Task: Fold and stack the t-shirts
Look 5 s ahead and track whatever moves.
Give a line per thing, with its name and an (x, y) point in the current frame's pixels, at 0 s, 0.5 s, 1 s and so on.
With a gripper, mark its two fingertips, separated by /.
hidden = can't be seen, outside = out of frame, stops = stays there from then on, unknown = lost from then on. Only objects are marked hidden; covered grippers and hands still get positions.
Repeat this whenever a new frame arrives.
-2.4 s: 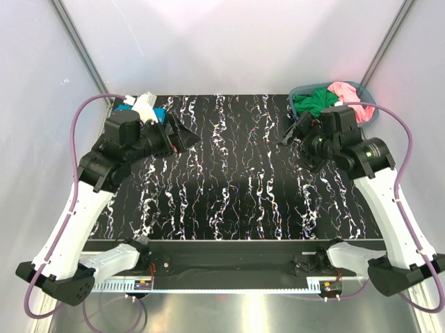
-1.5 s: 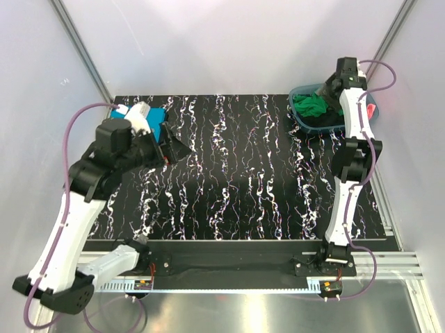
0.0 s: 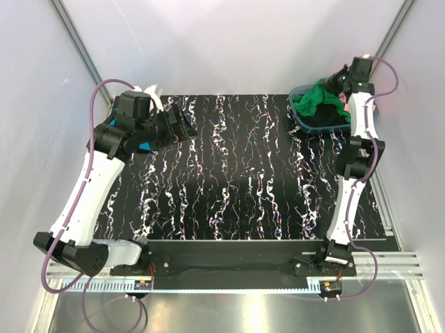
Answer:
green t-shirt: (319, 101) (292, 113) (244, 187) (242, 189) (242, 189) (229, 175) (220, 176) (227, 167) (236, 153) (242, 144) (241, 144)
robot's left gripper: (174, 141)/(196, 133) (180, 140)/(199, 130) (181, 178)/(199, 167) (196, 180)/(212, 172) (205, 180)/(214, 176) (194, 131)/(194, 131) (180, 177)/(180, 177) (180, 177)/(180, 177) (169, 124)/(169, 124) (172, 185)/(172, 185) (172, 184)/(172, 184)
robot's right gripper: (320, 83)/(320, 83) (303, 55)/(303, 55) (261, 183)/(270, 191) (277, 162)/(285, 167) (277, 182)/(285, 186) (291, 133)/(291, 133) (270, 172)/(279, 178) (256, 185)/(265, 190) (289, 133)/(289, 133) (316, 183)/(316, 183) (307, 170)/(307, 170)

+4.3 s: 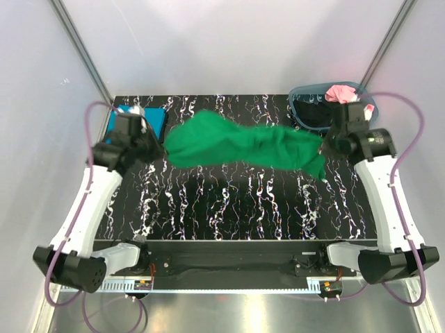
green t-shirt: (242, 144) (241, 144) (240, 144) (233, 189) (233, 189) (233, 189) (233, 187) (231, 176) (225, 171) (221, 180) (221, 181)
robot's left gripper: (168, 153)/(168, 153) (171, 197)/(171, 197) (176, 168)/(176, 168) (171, 198)/(183, 192) (166, 184)/(178, 179) (171, 188)/(180, 185) (177, 173)/(177, 173) (173, 149)/(173, 149) (157, 128)/(157, 128) (163, 161)/(163, 161) (164, 162)/(164, 162)
robot's right gripper: (322, 152)/(322, 152) (311, 190)/(311, 190) (307, 165)/(309, 166) (292, 169)/(302, 175) (283, 183)/(292, 188) (300, 183)/(309, 188) (309, 187)/(310, 188) (315, 162)/(315, 162) (341, 128)/(341, 128) (290, 171)/(296, 176) (267, 166)/(270, 168)

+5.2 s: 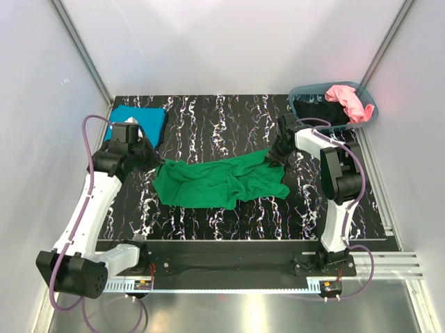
green t-shirt: (221, 181) (221, 181) (221, 181) (221, 181) (221, 181) (221, 181) (222, 180) (234, 167) (238, 189) stops
robot's left gripper: (164, 161)/(164, 161) (165, 161)/(165, 161) (165, 161)/(165, 161) (165, 161)/(165, 161) (166, 159)/(166, 159) (166, 160)/(166, 160) (165, 159)/(165, 159) (149, 129)/(149, 129) (167, 218)/(169, 216) (163, 203)/(174, 195) (171, 202)/(181, 196)
robot's right gripper: (265, 163)/(269, 166) (263, 158)/(268, 162) (261, 157)/(264, 160) (260, 158)/(263, 160) (261, 156)/(265, 159) (261, 159)/(265, 161) (265, 159)/(265, 159) (344, 101)/(344, 101) (315, 191)/(315, 191) (308, 205)/(308, 205) (307, 199)/(307, 199)

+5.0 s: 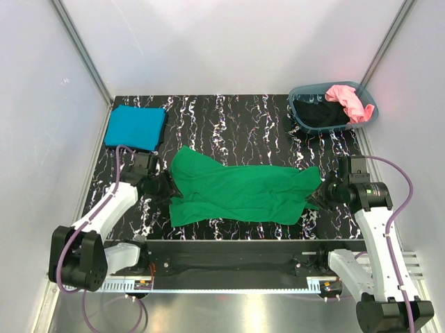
green t-shirt: (238, 190) (238, 190) (238, 190) (238, 190) (238, 190) (238, 190) (240, 183) (253, 134) (263, 169) (268, 224) (234, 226)
robot's left gripper: (172, 202)/(182, 196) (176, 200)/(188, 197) (180, 202)/(192, 199) (165, 202)/(174, 192) (171, 210)/(176, 200) (176, 206)/(180, 201) (175, 190)/(175, 190) (132, 91)/(132, 91) (117, 121)/(117, 121) (87, 153)/(87, 153) (141, 141)/(141, 141)
robot's right gripper: (307, 199)/(307, 199) (307, 197)/(307, 197) (306, 195)/(306, 195) (306, 194)/(306, 194) (306, 194)/(306, 194) (306, 194)/(306, 194) (315, 186)/(315, 186) (360, 64)/(360, 64) (377, 111)/(377, 111) outside (331, 112)/(331, 112)

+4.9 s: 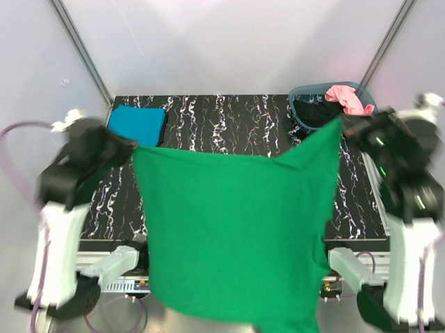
green t-shirt: (235, 232) (225, 187) (226, 151) (226, 157) (226, 161) (227, 163) (228, 167) (234, 188) (234, 184) (232, 172) (232, 173)
robot's left gripper: (135, 141)/(135, 141) (144, 131)/(144, 131) (149, 106)/(149, 106) (149, 125)/(149, 125) (151, 143)/(151, 143) (153, 154)/(153, 154) (161, 170)/(161, 170) (161, 183)/(161, 183) (157, 137)/(157, 137) (162, 115)/(162, 115) (163, 118)/(163, 118)
robot's right gripper: (343, 115)/(343, 115) (290, 99)/(290, 99) (275, 71)/(275, 71) (282, 104)/(282, 104) (293, 118)/(293, 118) (291, 138)/(291, 138) (295, 159)/(295, 159) (307, 180)/(307, 180) (305, 127)/(305, 127) (293, 96)/(293, 96) (292, 104)/(292, 104)

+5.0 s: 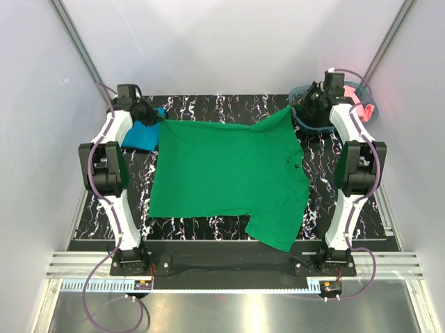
green t-shirt: (232, 173) (233, 180) (234, 184) (234, 186) stops
robot's left gripper: (163, 118)/(163, 118) (159, 137)/(159, 137) (160, 150)/(160, 150) (160, 156)/(160, 156) (159, 158)/(159, 158) (159, 164)/(159, 164) (158, 167)/(158, 167) (159, 170)/(159, 170) (159, 170)/(159, 170) (158, 170)/(159, 169) (158, 148)/(163, 143)
robot's right gripper: (292, 104)/(292, 104) (296, 130)/(296, 130) (299, 153)/(299, 153) (302, 159)/(302, 159) (298, 176)/(298, 176) (294, 184)/(294, 184) (294, 186)/(294, 186) (294, 186)/(294, 186) (293, 191)/(293, 191) (291, 199)/(292, 201) (296, 157)/(301, 162)

